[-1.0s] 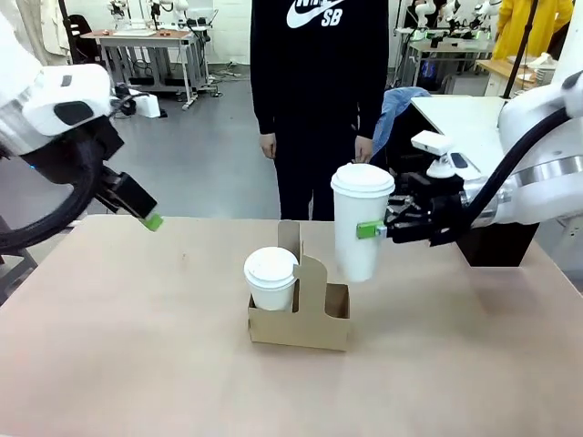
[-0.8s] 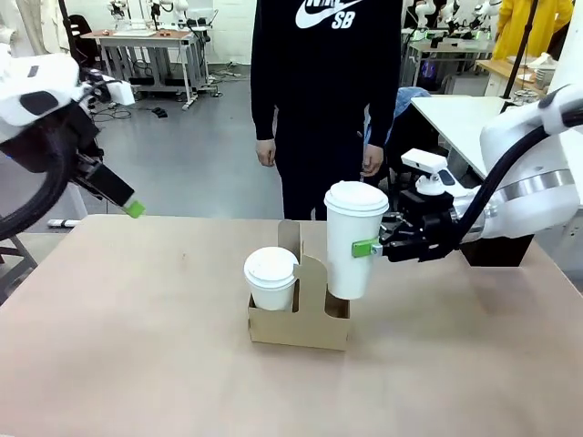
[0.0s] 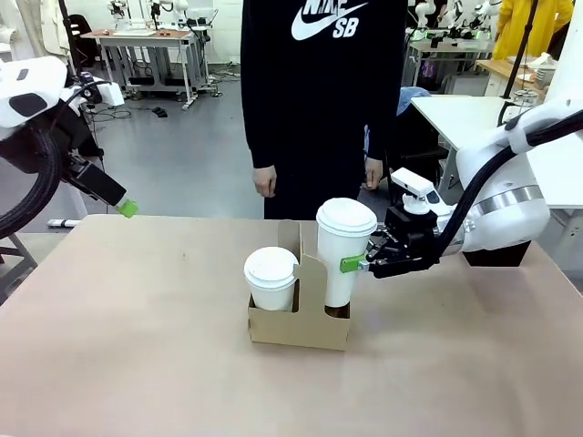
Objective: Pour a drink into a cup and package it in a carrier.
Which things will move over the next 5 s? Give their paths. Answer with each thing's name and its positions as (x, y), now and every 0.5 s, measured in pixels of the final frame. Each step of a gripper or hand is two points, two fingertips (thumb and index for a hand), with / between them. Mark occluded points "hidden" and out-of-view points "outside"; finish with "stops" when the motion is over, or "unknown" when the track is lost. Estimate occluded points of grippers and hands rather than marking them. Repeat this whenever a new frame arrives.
white lidded paper cup: (343, 252) (341, 263) (338, 281) (335, 291) (336, 290) (337, 291) (337, 291) (337, 291) (337, 291) (337, 291) (335, 257)
white lidded paper cup: (273, 291) (275, 290) (278, 290) (279, 289) (279, 288) (279, 290) (279, 290) (279, 290) (279, 290) (279, 290) (281, 255)
brown cardboard cup carrier: (300, 297) (301, 296) (303, 295) (304, 294) (304, 293) (304, 295) (304, 295) (304, 295) (304, 295) (304, 295) (303, 262)
hand on the left: (272, 192)/(268, 197) (247, 212)/(241, 217) (252, 217)/(246, 222) (269, 218)/(262, 225) (287, 217)/(280, 224) (286, 218)/(279, 226) (284, 222)/(277, 229) (283, 220)/(277, 227) (295, 224)/(287, 231) (315, 244)/(300, 249) (314, 210)/(304, 212)
hand on the right: (368, 184)/(369, 189) (363, 202)/(363, 208) (380, 202)/(381, 208) (393, 212)/(396, 217) (411, 218)/(415, 224) (407, 218)/(411, 224) (401, 221)/(406, 226) (398, 222)/(404, 229) (398, 222)/(403, 228) (396, 219)/(401, 225) (383, 197)/(376, 203)
robot's right gripper: (320, 240)/(338, 262) (319, 250)/(336, 272) (316, 272)/(333, 294) (317, 273)/(338, 300) (331, 263)/(350, 292) (376, 248)/(389, 271) (460, 223)/(454, 237) (466, 229)/(457, 241) stops

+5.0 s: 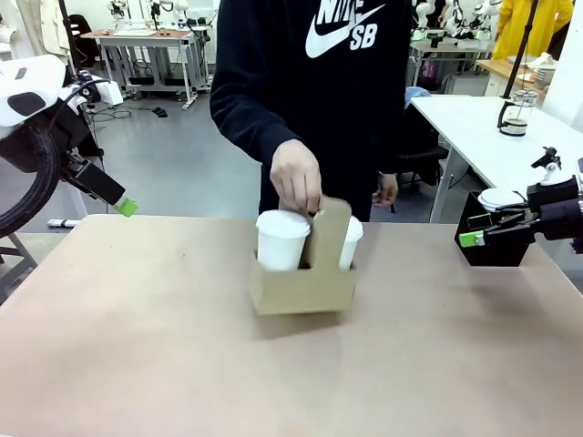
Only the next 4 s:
white lidded paper cup: (335, 257) (369, 184) hidden (482, 119) (517, 117) (543, 116) stops
white lidded paper cup: (281, 255) (347, 194) (402, 145) (439, 122) (487, 116) (519, 118) (527, 120) stops
brown cardboard cup carrier: (303, 262) (359, 194) (402, 146) (444, 125) (500, 119) (529, 118) stops
hand on the left: (314, 210)/(304, 212) (369, 148)/(360, 152) (414, 104)/(407, 109) (462, 82)/(456, 86) (523, 80)/(523, 83) (553, 85)/(562, 87) (520, 115)/(526, 120) (450, 166)/(443, 173) (427, 179)/(418, 184)
hand on the right: (383, 197)/(376, 203) (358, 178)/(354, 185) outside outside outside outside outside outside outside

